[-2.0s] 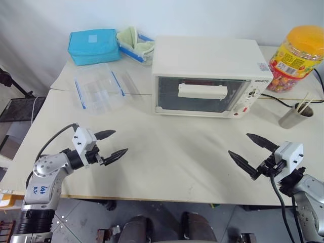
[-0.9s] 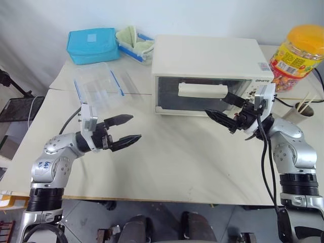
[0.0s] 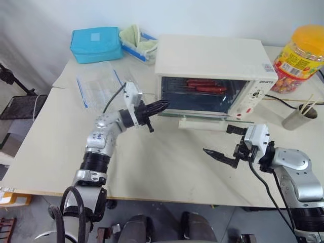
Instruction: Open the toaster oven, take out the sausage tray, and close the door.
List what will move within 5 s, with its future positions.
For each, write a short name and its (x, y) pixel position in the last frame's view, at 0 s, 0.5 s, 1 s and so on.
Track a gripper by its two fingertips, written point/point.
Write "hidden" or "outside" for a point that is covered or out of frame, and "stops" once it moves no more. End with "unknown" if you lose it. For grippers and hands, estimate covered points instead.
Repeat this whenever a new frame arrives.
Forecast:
glass toaster oven door with white handle: (204, 118) (201, 126) (195, 132) (192, 133) (188, 133) (188, 133) (187, 133) (189, 132) (194, 133) stops
metal tray with red sausages: (197, 85) (198, 85) (195, 85) (193, 85) (189, 85) (189, 85) (188, 88) (190, 102) (196, 118) (190, 122) (182, 122)
left gripper: (170, 102)/(169, 105) (169, 116)/(170, 120) (165, 130)/(168, 136) (154, 121)/(164, 140) (152, 124)/(161, 142) (157, 108)/(166, 127) (163, 88)/(172, 105) (159, 89)/(168, 104) (150, 103)/(158, 116) (148, 118)/(152, 122) (155, 117)/(152, 121)
right gripper: (217, 127)/(202, 149) (219, 118)/(202, 140) (221, 104)/(201, 125) (183, 88)/(178, 96) (180, 88)/(178, 94) (179, 89)/(178, 92) (179, 93)/(178, 96) (182, 113)/(182, 116) (187, 129)/(188, 133) (182, 134)/(184, 139) (175, 135)/(177, 140)

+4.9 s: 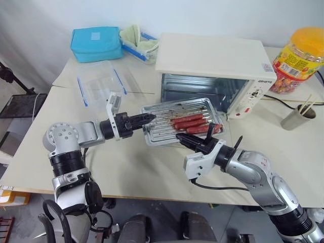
glass toaster oven door with white handle: (195, 133) (195, 133) (193, 133) (195, 134) (195, 134) (193, 134) (196, 126) (203, 108) (207, 96) stops
metal tray with red sausages: (182, 121) (181, 122) (162, 129) (130, 142) (103, 134) (107, 128) (113, 128) (120, 134) (142, 145) (190, 144) (195, 155)
left gripper: (156, 116)/(153, 120) (152, 120)/(150, 124) (136, 132)/(135, 135) (107, 152)/(106, 156) (86, 151)/(87, 154) (91, 145)/(92, 149) (95, 143)/(96, 147) (100, 146)/(100, 150) (117, 151)/(116, 154) (165, 138)/(163, 141) (173, 144)/(170, 145)
right gripper: (176, 134)/(178, 139) (173, 137)/(174, 145) (194, 130)/(187, 152) (241, 140)/(240, 142) (228, 146)/(228, 147) (234, 146)/(234, 148) (236, 145)/(236, 147) (242, 135)/(240, 139) (250, 149)/(244, 164) (272, 166)/(259, 189) (274, 169)/(258, 190)

